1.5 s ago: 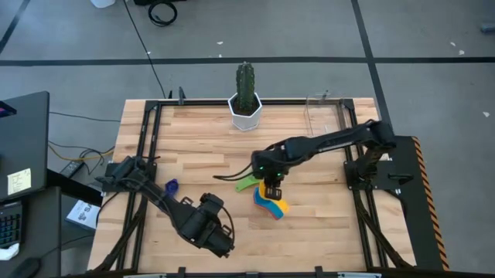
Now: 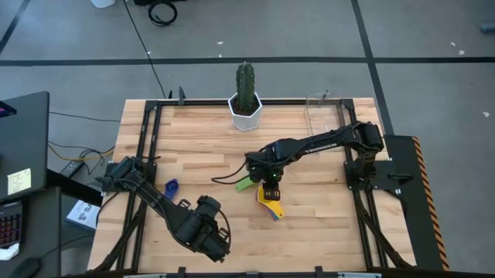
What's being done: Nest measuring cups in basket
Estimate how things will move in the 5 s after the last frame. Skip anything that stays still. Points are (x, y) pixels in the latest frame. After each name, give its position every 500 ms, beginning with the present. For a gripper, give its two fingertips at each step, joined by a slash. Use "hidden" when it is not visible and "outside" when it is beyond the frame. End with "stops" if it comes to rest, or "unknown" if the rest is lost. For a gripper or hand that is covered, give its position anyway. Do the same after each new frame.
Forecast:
robot's left gripper: (204, 218)/(208, 220) (205, 218)/(208, 220) (211, 207)/(215, 209) (227, 175)/(230, 178) (249, 164)/(251, 167) (252, 166)/(252, 169) (255, 167)/(255, 170) (259, 167)/(259, 170) (258, 170)/(258, 173) (256, 172)/(256, 175) (258, 168)/(259, 171)
robot's right gripper: (267, 193)/(267, 188) (265, 175)/(265, 169) (276, 149)/(276, 142) (296, 128)/(297, 122) (311, 122)/(312, 116) (314, 121)/(315, 115) stops

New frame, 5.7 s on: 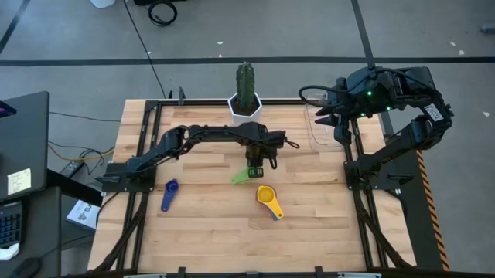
robot's left gripper: (255, 163)/(255, 166) (255, 162)/(255, 165) (256, 164)/(255, 167) (254, 167)/(254, 170) (249, 161)/(249, 164) (246, 168)/(246, 171) (248, 171)/(248, 173) (247, 170)/(247, 172) (247, 163)/(247, 165) (249, 165)/(249, 167) (241, 169)/(242, 172)

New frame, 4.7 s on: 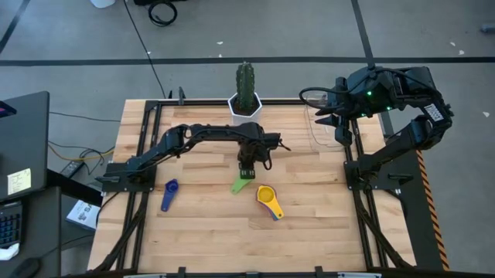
yellow measuring cup: (269, 200) (269, 200) (269, 200) (269, 200) (269, 200) (269, 200) (270, 201) (270, 204) (268, 207) (265, 210) (263, 212)
green measuring cup: (243, 181) (240, 180) (239, 178) (248, 184) (264, 194) (273, 202) (272, 202) (271, 204) (269, 207) (266, 210) (264, 212)
light blue measuring cup: (268, 202) (268, 202) (268, 202) (268, 202) (268, 202) (268, 202) (268, 202) (269, 205) (267, 207) (265, 210) (263, 212)
red measuring cup: (267, 203) (267, 203) (267, 203) (267, 203) (267, 203) (267, 203) (268, 203) (268, 205) (266, 208) (264, 211) (262, 213)
robot's left gripper: (244, 167)/(244, 170) (243, 169)/(243, 172) (243, 168)/(244, 168) (247, 168)/(248, 168) (261, 191)/(262, 192) (264, 194)/(265, 194) (263, 196)/(264, 196) (261, 198)/(262, 198) (260, 200)/(263, 201) (254, 203)/(257, 204) (248, 207)/(251, 208)
robot's right gripper: (315, 122)/(316, 115) (315, 122)/(316, 115) (315, 122)/(315, 115) (316, 114)/(317, 107) (321, 95)/(323, 88) (319, 99)/(322, 91) (318, 102)/(320, 94) (318, 103)/(320, 96) (318, 103)/(320, 96) (317, 108)/(318, 100) (317, 109)/(318, 101)

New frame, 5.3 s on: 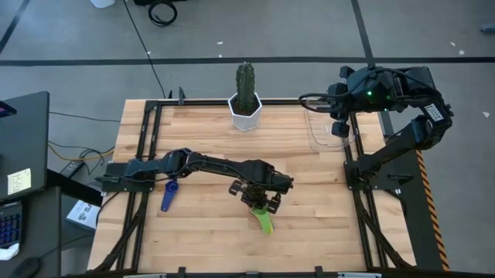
robot's left gripper: (251, 207)/(254, 209) (252, 208)/(255, 209) (240, 194)/(244, 196) (240, 178)/(244, 180) (234, 171)/(236, 174) (185, 182)/(188, 184) (171, 189)/(174, 190) (173, 188)/(175, 189) (174, 188)/(176, 189) (177, 190)/(178, 191) (179, 189)/(181, 190)
robot's right gripper: (317, 109)/(318, 101) (317, 109)/(318, 101) (317, 107)/(318, 99) (318, 104)/(319, 97) (312, 112)/(312, 105) (293, 118)/(293, 112) (288, 118)/(288, 111) (285, 118)/(286, 112) stops

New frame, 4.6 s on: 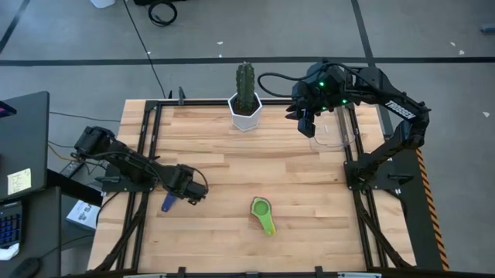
dark blue measuring cup: (172, 195) (172, 195) (172, 195) (172, 195) (172, 196) (172, 196) (172, 196) (172, 196) (172, 196) (171, 197) (183, 206)
robot's left gripper: (179, 190)/(181, 191) (180, 189)/(182, 190) (182, 188)/(184, 189) (180, 188)/(182, 189) (180, 191)/(182, 192) (179, 194)/(180, 194) (179, 192)/(184, 195) (181, 189)/(186, 192) (179, 191)/(185, 193) (179, 194)/(181, 195) (192, 200)/(192, 200)
robot's right gripper: (285, 118)/(286, 112) (284, 116)/(285, 110) (284, 116)/(285, 110) (284, 116)/(285, 110) (284, 116)/(285, 110) (284, 116)/(285, 110) (284, 116)/(285, 110) (284, 116)/(285, 110) (284, 116)/(285, 110) (283, 116)/(284, 110) (287, 106)/(288, 99)

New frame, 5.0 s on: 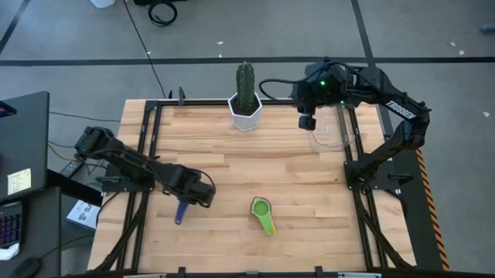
dark blue measuring cup: (183, 206) (221, 212) (234, 215) (246, 218) (256, 221) stops
robot's left gripper: (192, 200)/(192, 200) (228, 201)/(229, 201) (267, 207)/(268, 207) (262, 212)/(263, 212) (260, 212)/(265, 212) (252, 207)/(257, 208) (237, 223)/(242, 225) (243, 238)/(247, 241) (248, 231)/(252, 234) (241, 225)/(246, 228) (225, 216)/(229, 219)
robot's right gripper: (287, 106)/(288, 99) (309, 76)/(312, 68) (331, 67)/(335, 60) (332, 73)/(335, 66) (331, 73)/(334, 66) (326, 108)/(327, 102) (315, 140)/(316, 135) (301, 174)/(301, 170) (298, 192)/(297, 187) (299, 195)/(298, 190) (290, 179)/(288, 173)

